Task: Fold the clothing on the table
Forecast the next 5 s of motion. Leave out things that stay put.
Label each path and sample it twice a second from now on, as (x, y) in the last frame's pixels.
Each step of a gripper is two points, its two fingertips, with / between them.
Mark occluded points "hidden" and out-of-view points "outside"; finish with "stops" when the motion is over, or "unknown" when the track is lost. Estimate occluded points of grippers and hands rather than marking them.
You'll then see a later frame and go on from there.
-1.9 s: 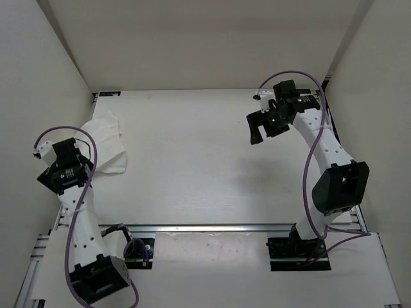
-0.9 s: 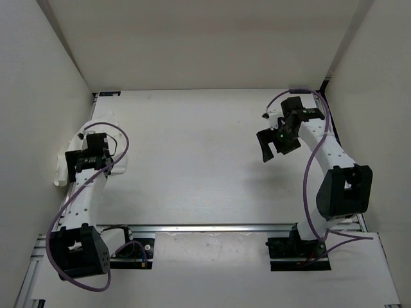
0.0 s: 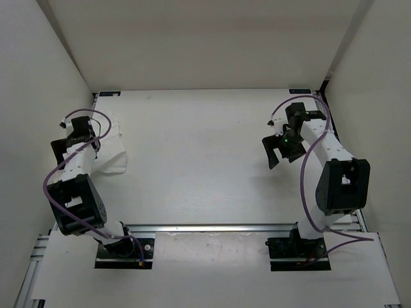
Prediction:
white pleated skirt: (95, 150) (95, 150) (95, 150) (95, 150) (95, 150) (95, 150) (98, 146) (125, 136) (175, 133) (178, 135) (179, 135)
robot's left gripper: (59, 168)/(80, 161) (52, 172)/(73, 165) (50, 171)/(70, 164) (62, 174)/(81, 171) (62, 183)/(82, 180) (56, 182)/(77, 178) (70, 178)/(70, 178) (129, 116)/(129, 116) (185, 172)/(202, 164) (127, 139)/(141, 127) (135, 162)/(147, 150)
robot's right gripper: (271, 168)/(289, 162) (276, 168)/(295, 164) (277, 170)/(295, 166) (279, 180)/(299, 175) (280, 182)/(299, 177) (285, 181)/(305, 178) (288, 181)/(309, 179) (287, 182)/(307, 179) (285, 192)/(305, 189) (260, 137)/(276, 135) (226, 134)/(238, 140)

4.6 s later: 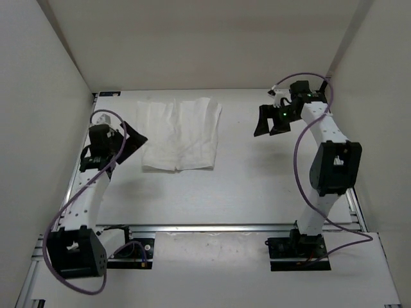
white pleated skirt: (179, 135) (179, 135) (179, 135) (180, 137) (203, 148) (211, 151) (211, 151) (211, 151) (210, 153) (214, 155) (219, 144)
robot's left gripper: (131, 150)/(145, 138) (137, 163)/(149, 151) (143, 167)/(152, 158) (155, 164)/(156, 163) (167, 172)/(170, 169) (160, 174)/(172, 164) (166, 180)/(174, 176) (169, 179)/(177, 176) (173, 182)/(176, 181) (176, 187)/(176, 187) (180, 150)/(180, 150)
robot's right gripper: (255, 135)/(269, 135) (220, 134)/(232, 140) (207, 142)/(220, 148) (209, 149)/(209, 149) (247, 152)/(248, 154) (251, 167)/(265, 175) (251, 184)/(263, 192) (243, 185)/(253, 189) (246, 183)/(246, 183) (254, 181)/(254, 181) (261, 158)/(261, 158)

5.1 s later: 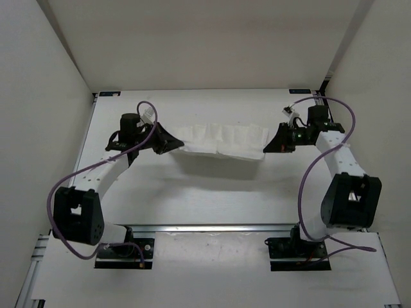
robot's left gripper: (182, 143)/(182, 143) (177, 129)/(184, 114) (191, 131)/(203, 122) (202, 115)/(219, 111) (201, 133)/(220, 134) (176, 140)/(195, 139) (190, 127)/(209, 129) (205, 125)/(224, 131) (208, 134)/(210, 134) (194, 135)/(194, 135) (195, 136)/(195, 136)
robot's right gripper: (264, 150)/(264, 150) (273, 110)/(285, 116) (265, 137)/(279, 135) (246, 133)/(259, 127) (235, 140)/(246, 134) (239, 145)/(244, 141) (250, 141)/(250, 141) (249, 138)/(249, 138) (254, 136)/(254, 136) (262, 137)/(262, 137) (269, 137)/(269, 137)

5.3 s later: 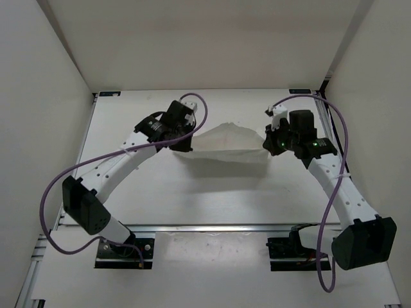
white pleated skirt: (223, 144) (228, 159) (229, 159) (228, 153) (227, 148) (225, 147) (221, 147) (219, 147) (219, 147) (219, 147) (220, 142)
robot's left gripper: (188, 148)/(188, 148) (193, 171)/(193, 171) (191, 170)/(191, 170) (189, 160)/(189, 160) (178, 140)/(195, 133) (176, 121)/(194, 117) (176, 147)/(194, 149) (182, 124)/(200, 124) (186, 122)/(204, 122) (196, 130)/(196, 130) (191, 137)/(191, 137)
robot's right gripper: (265, 145)/(265, 145) (265, 171)/(266, 170) (272, 170)/(272, 170) (274, 154)/(274, 154) (263, 133)/(278, 129) (277, 137)/(289, 135) (254, 150)/(265, 145) (244, 140)/(254, 135) (241, 139)/(251, 136) (249, 139)/(249, 139) (254, 139)/(254, 139)

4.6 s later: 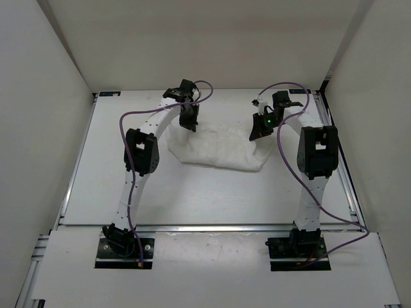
white pleated skirt: (219, 146) (220, 141) (224, 129) (231, 103) (208, 162) (206, 173) (206, 179) (210, 171) (215, 164) stops
robot's left gripper: (194, 131)/(194, 131) (190, 139)/(190, 139) (191, 106)/(191, 106) (192, 86)/(192, 86) (144, 173)/(160, 167) (146, 178)/(165, 172) (144, 187)/(164, 181) (148, 180)/(166, 175) (163, 162)/(178, 158) (166, 197)/(185, 191) (179, 193)/(196, 186)
robot's right gripper: (251, 139)/(251, 139) (253, 141)/(253, 141) (261, 114)/(261, 114) (264, 86)/(264, 86) (276, 160)/(282, 162) (259, 168)/(265, 169) (250, 180)/(257, 182) (257, 176)/(257, 176) (264, 154)/(277, 155) (258, 182)/(271, 185) (246, 183)/(252, 184)

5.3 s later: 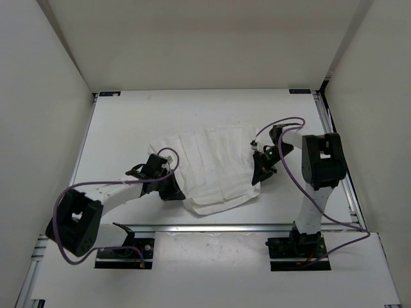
white pleated skirt: (212, 167) (219, 170) (219, 170) (219, 170) (221, 172) (223, 167) (223, 170) (223, 170) (223, 169) (221, 168) (219, 165)
robot's left gripper: (184, 197)/(184, 197) (164, 205)/(179, 197) (182, 208)/(198, 201) (193, 202)/(200, 198) (187, 195)/(187, 195) (176, 205)/(189, 196) (194, 209)/(211, 205) (203, 213)/(221, 213) (202, 211)/(218, 209) (200, 202)/(200, 202) (188, 193)/(188, 193)
robot's right gripper: (254, 184)/(254, 184) (258, 186)/(264, 188) (262, 194)/(272, 196) (266, 195)/(266, 195) (269, 193)/(269, 193) (266, 179)/(266, 179) (271, 187)/(279, 188) (274, 187)/(280, 187) (271, 184)/(276, 185) (268, 186)/(270, 186) (264, 186)/(264, 186)

